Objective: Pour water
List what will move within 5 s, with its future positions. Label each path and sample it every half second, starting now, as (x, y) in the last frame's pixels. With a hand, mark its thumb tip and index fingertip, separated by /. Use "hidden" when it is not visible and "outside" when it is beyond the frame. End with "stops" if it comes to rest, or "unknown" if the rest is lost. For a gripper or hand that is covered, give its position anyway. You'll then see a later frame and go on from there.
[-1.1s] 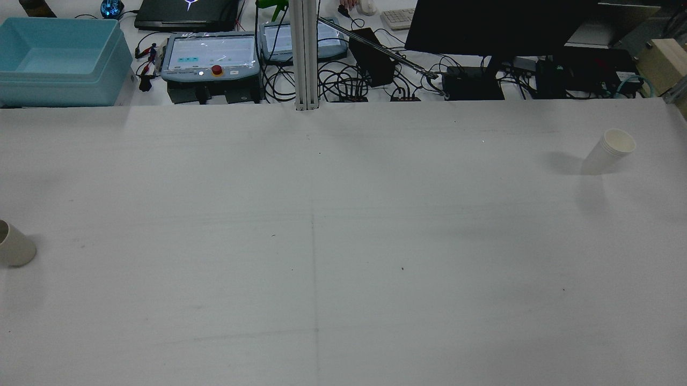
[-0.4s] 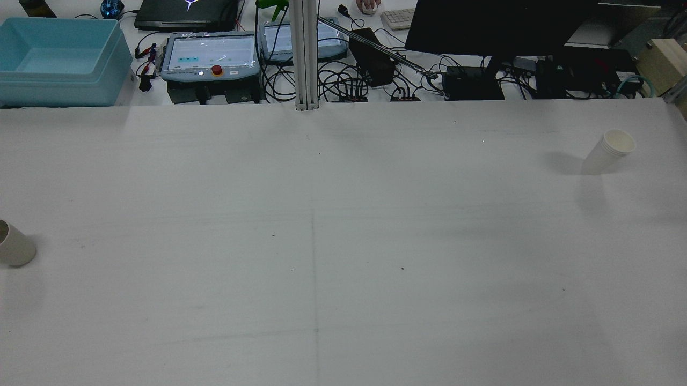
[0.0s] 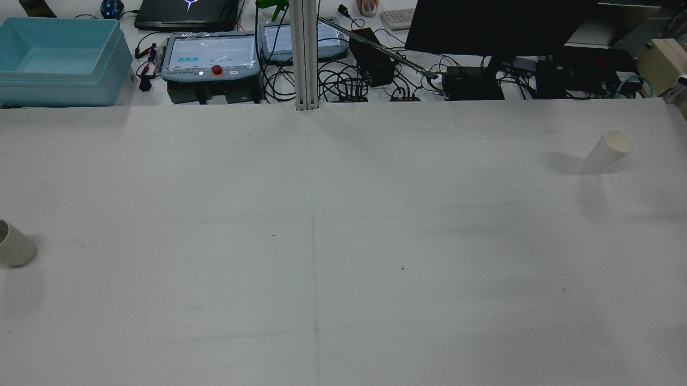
beige cup: (14, 243) (14, 243) (14, 243) (14, 243) (15, 243) (15, 241) (14, 240) (12, 235) (17, 222) (16, 216) (14, 215)
left robot hand: outside outside outside (0, 268)/(11, 198) (0, 272)/(35, 198) (1, 272)/(40, 207) (2, 270)/(33, 220) (1, 262)/(28, 222) (19, 237)/(33, 208) (24, 228)/(33, 203) (21, 227)/(31, 202)
right robot hand: outside outside outside outside outside outside outside outside (677, 182)/(658, 144) (657, 177)/(642, 138) (628, 174)/(628, 142)

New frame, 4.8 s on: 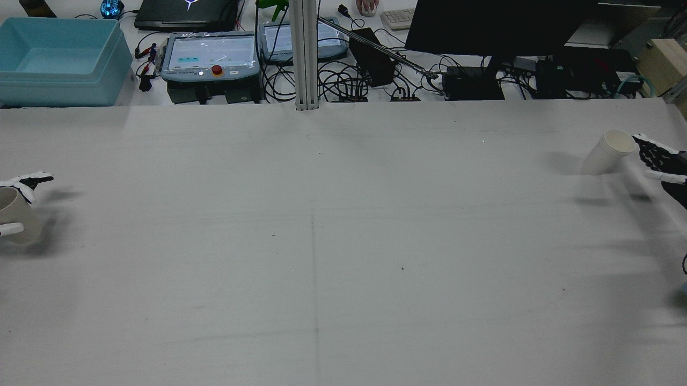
beige cup: (15, 216) (14, 214) (13, 213) (12, 211) (13, 208) (29, 194) (89, 176) (187, 165) (227, 164) (228, 165) (82, 172)
white paper cup: (609, 151) (610, 151) (618, 156) (625, 161) (630, 157) (615, 104) (586, 45) hidden hidden (380, 58) (519, 57)
left robot hand: (23, 227)/(32, 203) (20, 226)/(30, 200) (20, 225)/(29, 199) (19, 223)/(28, 197) (20, 220)/(30, 194) (38, 206)/(50, 180) (102, 190)/(117, 164) (201, 179)/(214, 156) (240, 178)/(254, 156) (240, 178)/(254, 156) (88, 184)/(102, 160)
right robot hand: (645, 174)/(633, 136) (613, 174)/(623, 148) (617, 177)/(622, 146) (621, 181)/(622, 145) (623, 175)/(620, 135) (604, 125)/(603, 81) (572, 71)/(573, 20) outside outside (390, 86)/(374, 21) (512, 84)/(501, 33)

